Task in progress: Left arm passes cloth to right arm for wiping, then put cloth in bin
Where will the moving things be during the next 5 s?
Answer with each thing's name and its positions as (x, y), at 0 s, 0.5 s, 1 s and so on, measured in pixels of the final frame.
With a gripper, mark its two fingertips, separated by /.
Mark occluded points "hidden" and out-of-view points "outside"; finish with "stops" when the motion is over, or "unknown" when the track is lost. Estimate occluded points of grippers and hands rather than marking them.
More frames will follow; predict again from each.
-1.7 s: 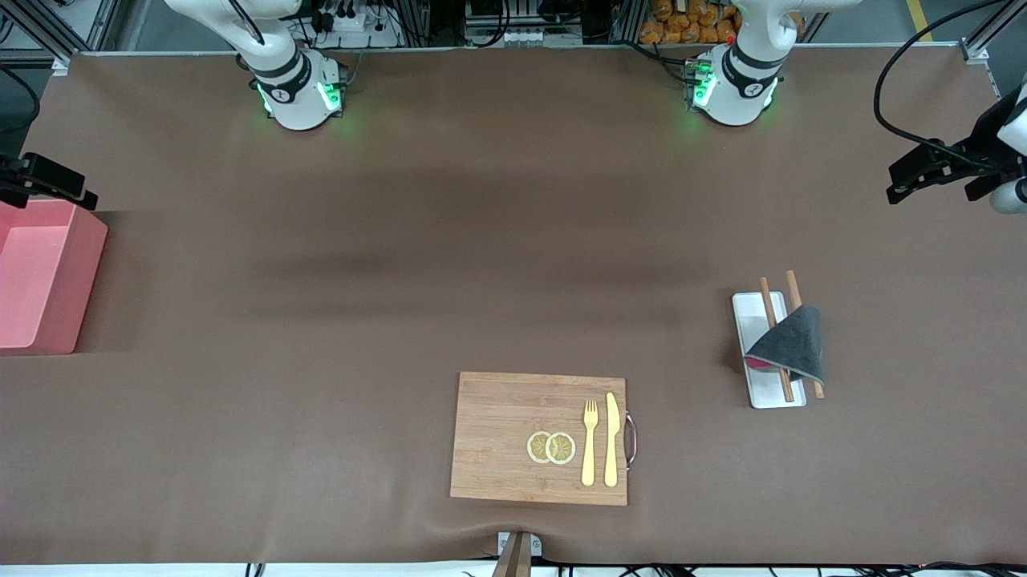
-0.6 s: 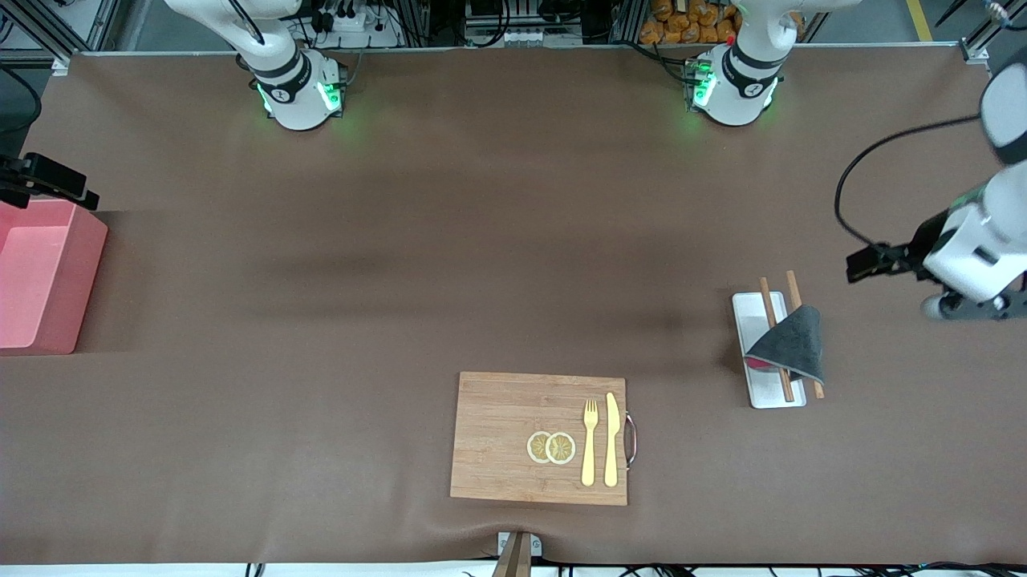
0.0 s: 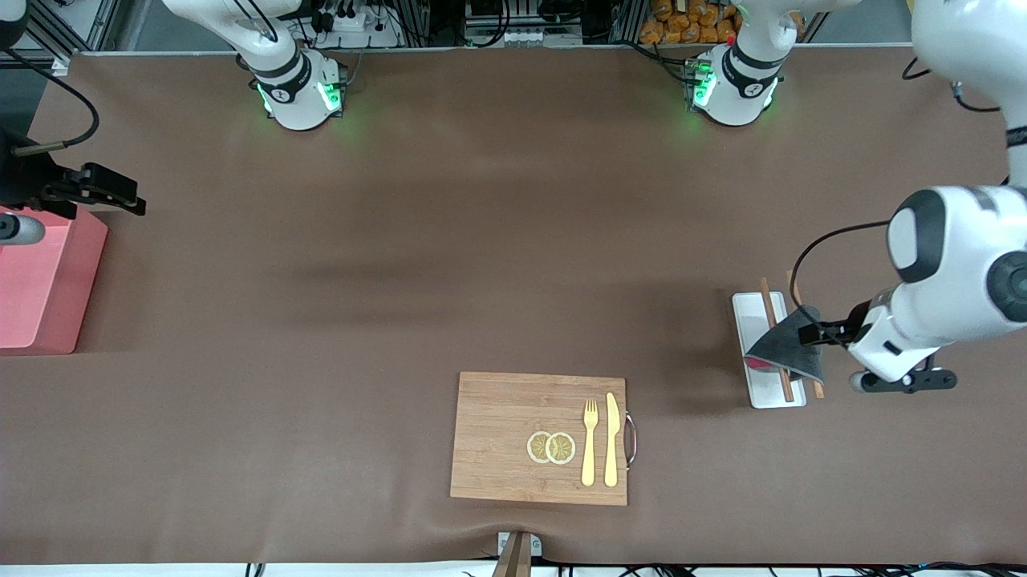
grey and pink cloth: (790, 345) (789, 345) (788, 345) (775, 344) (746, 341) (718, 339) (662, 330) (585, 319) (536, 317) (515, 309) (501, 310)
robot's left gripper: (807, 341)/(856, 338) (791, 346)/(825, 343) (797, 344)/(815, 343) (806, 344)/(808, 344) (803, 344)/(804, 344) (772, 336)/(773, 336) (683, 316)/(684, 316) (582, 299)/(582, 299) (535, 299)/(536, 299) (520, 291)/(521, 291) (486, 292)/(487, 291)
robot's right gripper: (78, 212)/(141, 209) (118, 207)/(180, 199) (163, 209)/(220, 204) (205, 221)/(257, 219) (222, 214)/(267, 219) (227, 212)/(271, 218) (239, 222)/(275, 237) (287, 246)/(318, 269) (378, 278)/(405, 308) (433, 298)/(454, 332) (489, 293)/(509, 329)

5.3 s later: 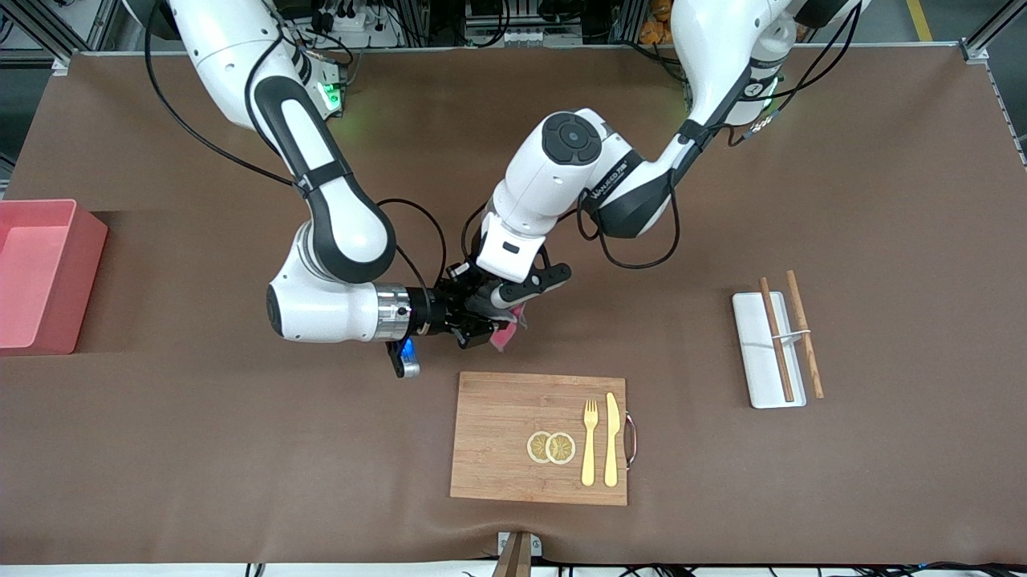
grey and pink cloth: (494, 313) (474, 311) (401, 310) (303, 312) (221, 300) (188, 292) (156, 283) (158, 281) (243, 292) (327, 303) (279, 286)
robot's left gripper: (466, 292)/(467, 291) (458, 285)/(459, 284) (440, 292)/(463, 279) (546, 296)/(589, 265) (676, 294)/(729, 270) (763, 266)/(824, 253) (810, 230)/(874, 223) (833, 209)/(899, 204) (832, 206)/(898, 203) (843, 200)/(909, 196) (849, 196)/(916, 192)
robot's right gripper: (496, 301)/(508, 323) (488, 313)/(489, 315) (415, 310)/(417, 311) (310, 314)/(312, 315) (214, 296)/(216, 297) (124, 265)/(126, 264) (91, 261)/(94, 260) (165, 285)/(168, 284) (261, 303)/(263, 302) (351, 311)/(353, 311) (286, 287)/(288, 286)

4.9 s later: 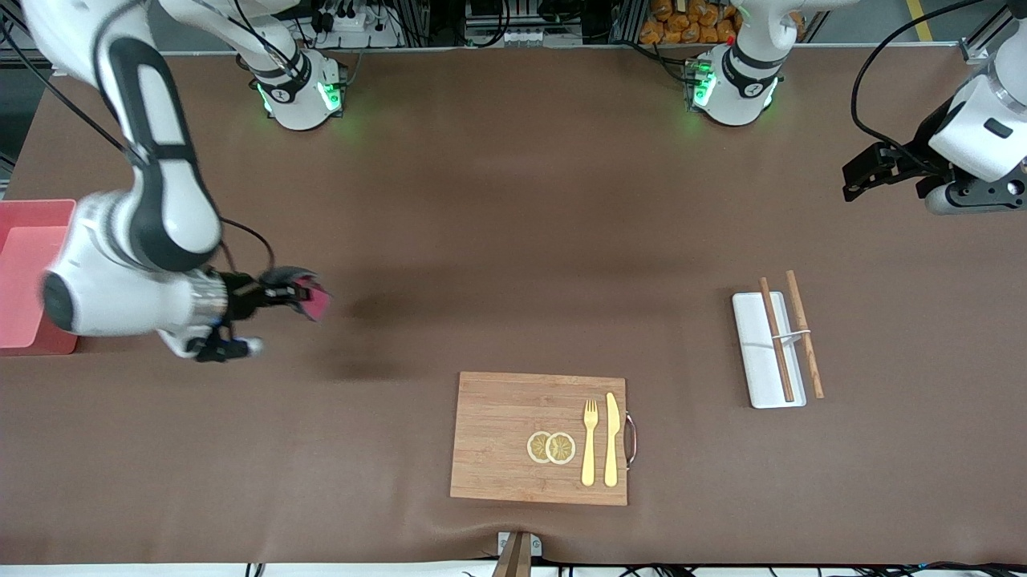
grey and pink cloth: (298, 292) (175, 254) (96, 229) hidden hidden hidden hidden (27, 269) stops
robot's left gripper: (849, 196)/(916, 192) (840, 194)/(908, 191) (842, 188)/(911, 185) (834, 186)/(902, 184) (836, 192)/(904, 189) (844, 192)/(912, 189) (858, 194)/(926, 189) (865, 191)/(934, 185) (879, 189)/(949, 183) stops
robot's right gripper: (305, 294)/(308, 293) (181, 251)/(184, 250) (45, 220)/(48, 220) outside outside outside outside (3, 275)/(66, 268) (42, 234)/(108, 228) (36, 193)/(101, 190) (36, 183)/(101, 185)

